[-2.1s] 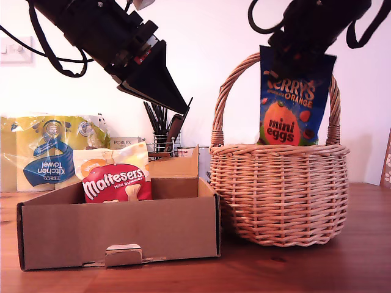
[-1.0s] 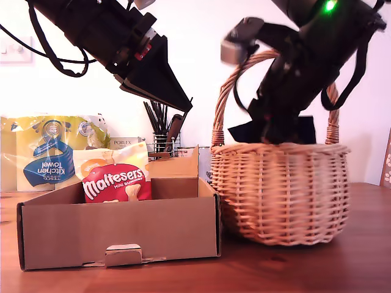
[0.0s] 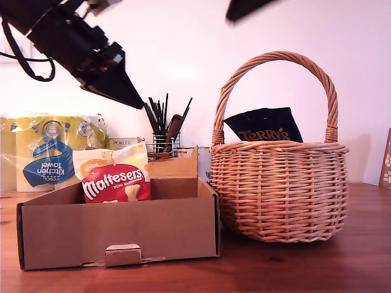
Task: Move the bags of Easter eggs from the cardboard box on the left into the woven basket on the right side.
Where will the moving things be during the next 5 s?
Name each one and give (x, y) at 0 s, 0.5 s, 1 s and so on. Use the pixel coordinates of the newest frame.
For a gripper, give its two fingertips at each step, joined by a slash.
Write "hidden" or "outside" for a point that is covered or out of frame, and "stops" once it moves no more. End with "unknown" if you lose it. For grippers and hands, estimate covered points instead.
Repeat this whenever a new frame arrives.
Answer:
red and cream Maltesers bag: (115, 181) (115, 181) (115, 181) (115, 181) (115, 180) (115, 178) (118, 174) (127, 174) stops
left gripper: (143, 106)/(141, 108) (110, 110)/(108, 112) (79, 122)/(77, 123) (82, 149)/(80, 151) (85, 161)/(82, 161) (93, 159)/(89, 159) (106, 160)/(98, 158) (117, 159)/(109, 158) (118, 155)/(109, 154) (118, 151)/(110, 150) (115, 157)/(106, 155)
right gripper: (232, 21)/(227, 18) (250, 25)/(245, 19) (262, 38)/(257, 31) (236, 44)/(231, 37) (223, 53)/(219, 47) (218, 46)/(214, 40) (208, 56)/(204, 49) (181, 96)/(177, 90) (171, 112)/(168, 107) (162, 128)/(159, 123) (161, 135)/(158, 131)

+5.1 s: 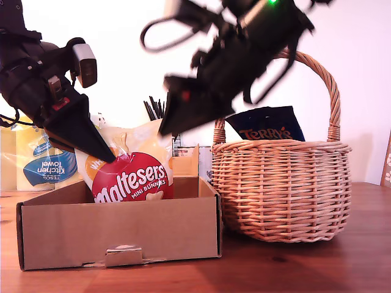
blue Terry's mini eggs bag: (271, 156) (266, 156) (263, 156) (264, 156) stops
red and cream Maltesers bag: (128, 176) (126, 177) (122, 177) (124, 178) (126, 179) (129, 178) (133, 176) (137, 175) (135, 181) (134, 179) (130, 177)
woven wicker basket: (280, 170) (276, 168) (271, 168) (273, 168) stops
left gripper: (114, 160)/(105, 157) (106, 169)/(100, 165) (103, 172)/(98, 167) (108, 173)/(102, 168) (112, 175)/(106, 170) (116, 170)/(110, 166) (120, 160)/(113, 158) (125, 151)/(116, 150) (125, 149)/(116, 149) (127, 138)/(118, 137) (108, 109)/(102, 109)
right gripper: (162, 136)/(159, 132) (159, 167)/(161, 161) (150, 168)/(152, 162) (147, 162)/(148, 157) (144, 157)/(145, 152) (141, 156)/(143, 151) (137, 159)/(140, 152) (134, 161)/(138, 154) (136, 191)/(141, 181) (141, 186)/(145, 177) (139, 168)/(142, 161)

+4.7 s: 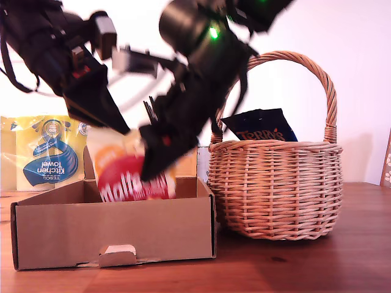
red and cream Maltesers bag: (133, 178) (128, 176) (147, 174) (163, 172) (167, 175) (169, 178) (169, 178) (170, 178) stops
left gripper: (128, 132)/(119, 131) (96, 94)/(91, 95) (96, 100)/(93, 102) (102, 112)/(98, 114) (107, 122)/(103, 124) (115, 135)/(112, 136) (126, 148)/(122, 147) (137, 166)/(134, 162) (149, 184)/(145, 178) (159, 193)/(155, 184) (162, 190)/(157, 182)
right gripper: (144, 180)/(147, 172) (135, 159)/(138, 154) (153, 148)/(155, 143) (166, 131)/(166, 126) (166, 101)/(165, 97) outside outside outside outside outside outside

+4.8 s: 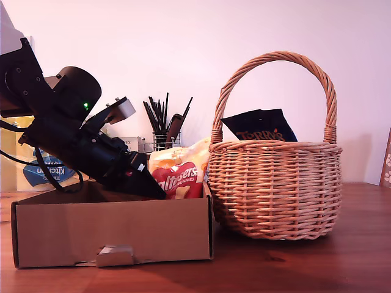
red and cream Maltesers bag: (174, 179) (169, 175) (164, 170) (156, 178) (151, 191) (153, 197) (153, 198) (153, 198) (155, 197) (143, 193) (145, 159)
left gripper: (165, 197)/(160, 186) (156, 181)/(152, 175) (148, 166)/(144, 164) (139, 166)/(136, 166) (149, 174)/(145, 172) (170, 188)/(166, 178) (153, 217)/(159, 204) (148, 229)/(157, 215) (147, 228)/(154, 216) (143, 215)/(145, 208) (149, 170)/(150, 166)

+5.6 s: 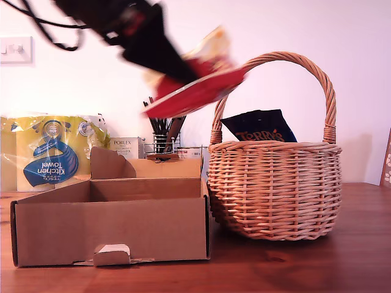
blue Terry's mini eggs bag: (266, 157) hidden hidden hidden hidden hidden (266, 150) stops
red and cream Maltesers bag: (192, 78) (235, 97) (278, 116) (286, 123) (283, 124) (278, 125) (274, 126) stops
left gripper: (195, 83)/(197, 79) (237, 118)/(241, 113) (279, 153)/(285, 147) (283, 161)/(294, 154) (267, 136)/(276, 129) (247, 104)/(253, 99) (228, 73)/(230, 68) (130, 84)/(133, 79) (61, 84)/(64, 79) outside outside
right gripper: outside outside outside outside outside outside outside (347, 16)/(343, 11) (378, 23)/(375, 17) outside outside

